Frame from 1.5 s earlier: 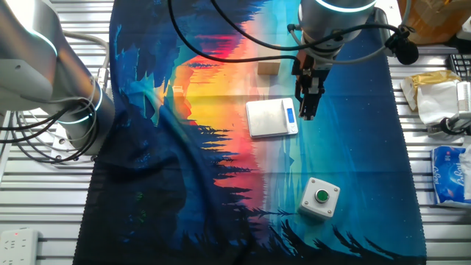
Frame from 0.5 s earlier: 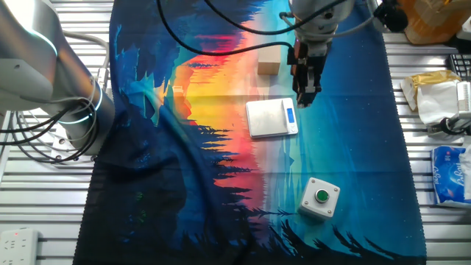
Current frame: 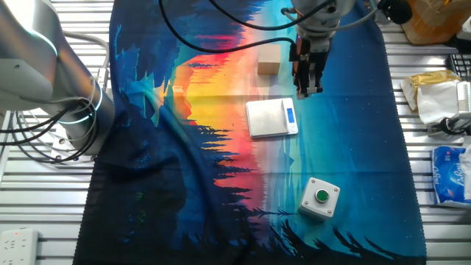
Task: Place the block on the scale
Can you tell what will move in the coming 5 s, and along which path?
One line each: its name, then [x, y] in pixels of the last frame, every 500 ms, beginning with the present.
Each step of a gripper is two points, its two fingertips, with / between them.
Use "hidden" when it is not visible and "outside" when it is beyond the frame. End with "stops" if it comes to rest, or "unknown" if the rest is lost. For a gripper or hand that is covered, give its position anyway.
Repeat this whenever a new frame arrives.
gripper: [301, 96]/[301, 99] [301, 98]/[301, 98] [301, 97]/[301, 97] [306, 89]/[306, 89] [304, 90]/[304, 90] [305, 90]/[305, 90] [305, 90]/[305, 90] [305, 90]/[305, 90] [304, 90]/[304, 90] [304, 90]/[304, 90] [301, 92]/[301, 92]

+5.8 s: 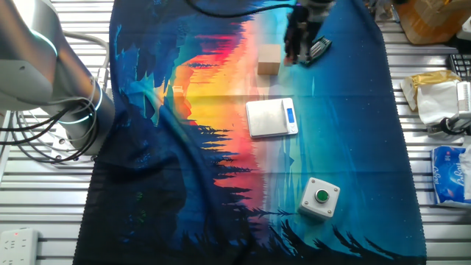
wooden block: [269, 60] [269, 60] [269, 60] [269, 60] [269, 60] [268, 59] [268, 58] [268, 57] [269, 58] [266, 66] [263, 80]
gripper: [286, 65]/[286, 65] [281, 54]/[281, 58] [281, 42]/[280, 56] [279, 41]/[278, 59] [280, 42]/[278, 66] [278, 40]/[276, 69] [276, 46]/[274, 69] [277, 48]/[274, 66] [277, 47]/[275, 64] [275, 55]/[274, 74] [269, 68]/[270, 87]

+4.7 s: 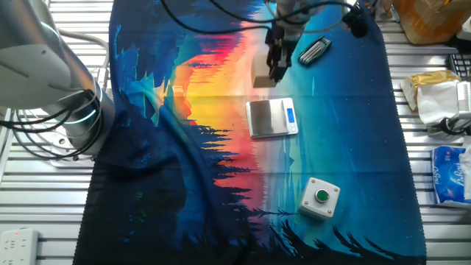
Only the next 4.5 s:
wooden block: [263, 71] [262, 86] [261, 96] [261, 106] [265, 110] [269, 111] [272, 111] stops
gripper: [272, 60]/[272, 79] [268, 74]/[270, 94] [270, 83]/[271, 103] [268, 93]/[271, 113] [273, 97]/[276, 116] [278, 97]/[281, 117] [278, 98]/[282, 117] stops

